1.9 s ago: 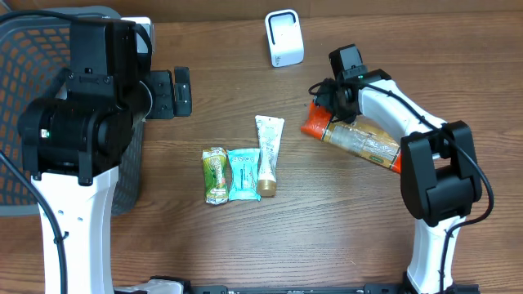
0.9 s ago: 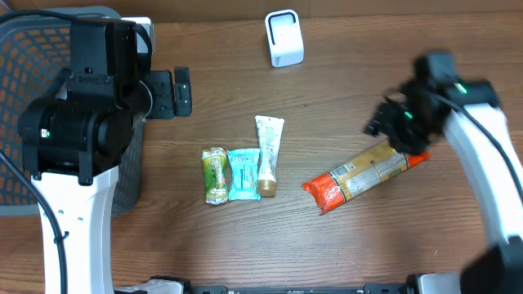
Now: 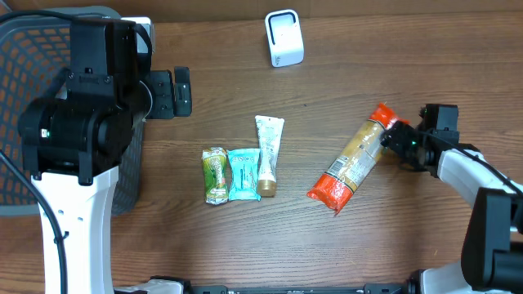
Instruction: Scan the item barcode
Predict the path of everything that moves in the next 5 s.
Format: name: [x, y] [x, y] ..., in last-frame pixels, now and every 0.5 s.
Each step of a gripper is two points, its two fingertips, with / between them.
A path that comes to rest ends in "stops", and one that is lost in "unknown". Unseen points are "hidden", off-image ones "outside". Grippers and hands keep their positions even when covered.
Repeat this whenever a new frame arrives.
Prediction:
spaghetti pack with orange ends: [357, 158] [337, 155] [331, 158] [327, 157] [321, 156] [313, 158] [317, 162] [324, 150] [314, 119] [306, 94] [294, 57]
right gripper: [382, 140]/[387, 147] [332, 131]/[338, 142] [326, 157]/[333, 160] [321, 155]/[329, 160] [316, 154]/[325, 160] [312, 157]/[321, 163] [317, 163]/[324, 166] [323, 153]/[329, 156] [315, 124]/[320, 128] [310, 99]/[313, 102] [299, 58]/[300, 62]

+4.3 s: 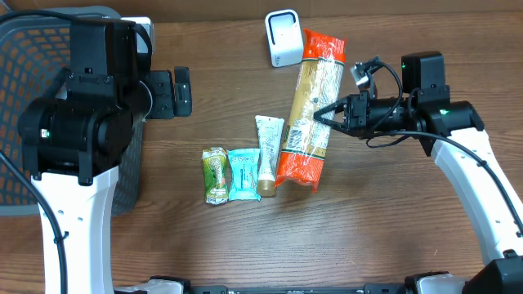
spaghetti pack with orange ends: [311, 109] [299, 72] [286, 34] [274, 8] [268, 17] [274, 24] [319, 64] [386, 122] [414, 144] stops
right gripper: [314, 115]/[319, 118] [303, 75]/[305, 78] [293, 34]/[292, 37] [282, 6]/[279, 10] [278, 16]/[275, 19] [279, 21]/[276, 25] [319, 60]/[317, 65] [384, 118]/[386, 123] [391, 121]/[403, 125] [325, 131]/[336, 136] [275, 148]/[281, 151]

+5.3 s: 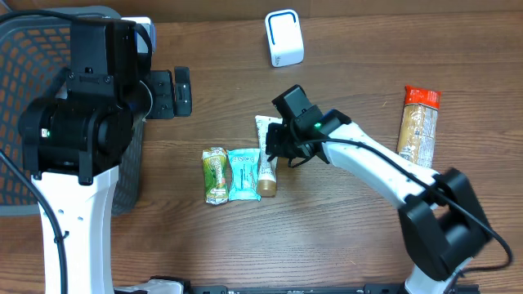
white tube with gold cap: [268, 154] [261, 156] [252, 154] [251, 154] [257, 154] [262, 148] [264, 147] [263, 147] [268, 148] [285, 149] [302, 148]
teal wipes packet: [244, 174] [239, 175] [235, 175] [235, 175] [235, 175] [238, 187] [239, 192] [239, 193] [240, 199] [241, 206] [241, 206]
right gripper: [267, 157]/[272, 155] [262, 159]/[269, 163] [257, 157]/[266, 160] [252, 160]/[260, 162] [241, 186]/[248, 180] [289, 153]/[305, 160] [308, 133]/[326, 139] [263, 141]/[287, 151] [266, 138]/[285, 149] [289, 127]/[305, 134] [305, 129]/[319, 133]

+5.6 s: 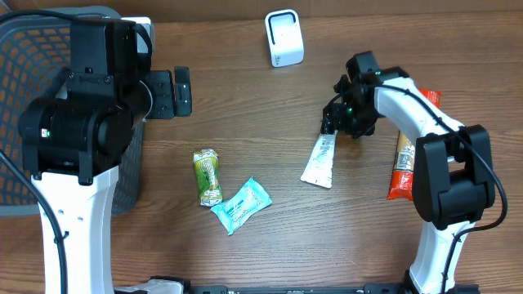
white tube with gold cap: [324, 146] [324, 146] [324, 146] [324, 146] [322, 145] [308, 137] [304, 124] [306, 83] [310, 34] [308, 22] [305, 18]
right gripper: [324, 131]/[337, 132] [318, 138]/[333, 139] [318, 131]/[330, 136] [315, 153]/[324, 159] [318, 153]/[325, 158] [305, 146]/[311, 150] [302, 136]/[307, 139] [306, 89]/[307, 92] [311, 32]/[309, 37] [311, 21]/[307, 24] [309, 20]/[306, 23]

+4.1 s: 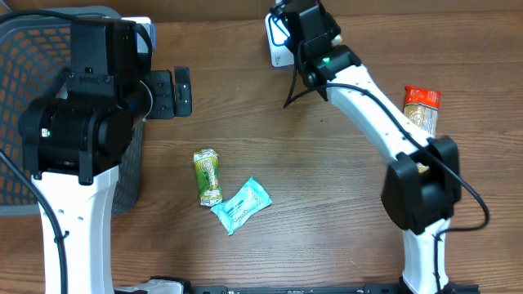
white tube with gold cap: [311, 24] [308, 21] [305, 18] [302, 21] [303, 47] [342, 95] [377, 127] [385, 134] stops
teal wipes packet: [241, 206] [241, 206] [241, 206] [241, 206] [241, 206] [241, 206] [241, 206] [241, 206] [241, 206] [241, 206] [230, 211]
right gripper: [312, 21]/[309, 25] [311, 20]/[307, 24] [309, 20]/[305, 22] [307, 22]/[303, 24] [304, 44]/[305, 49] [339, 95]/[342, 100] [373, 128]/[379, 133] [336, 149]/[345, 153] [263, 176]/[275, 180] [248, 195]/[265, 194] [246, 201]/[253, 197]

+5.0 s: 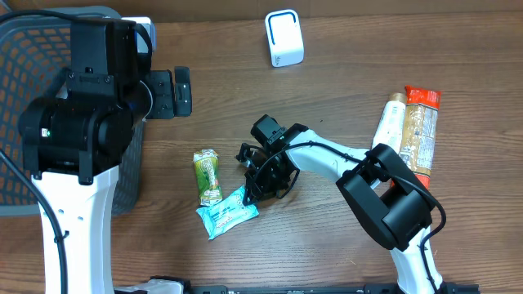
teal wipes packet: [227, 212] [267, 188] [306, 163] [312, 159] [313, 158] [312, 160] [311, 161] [311, 162] [306, 170] [309, 158] [323, 120]
right gripper: [244, 203]/[251, 198] [271, 184]/[278, 182] [297, 166]/[305, 166] [314, 137]/[321, 142] [316, 134]/[328, 140] [318, 141]/[330, 145] [320, 144]/[333, 147] [316, 149]/[331, 154] [313, 159]/[323, 162] [320, 148]/[326, 151] [336, 112]/[342, 118]

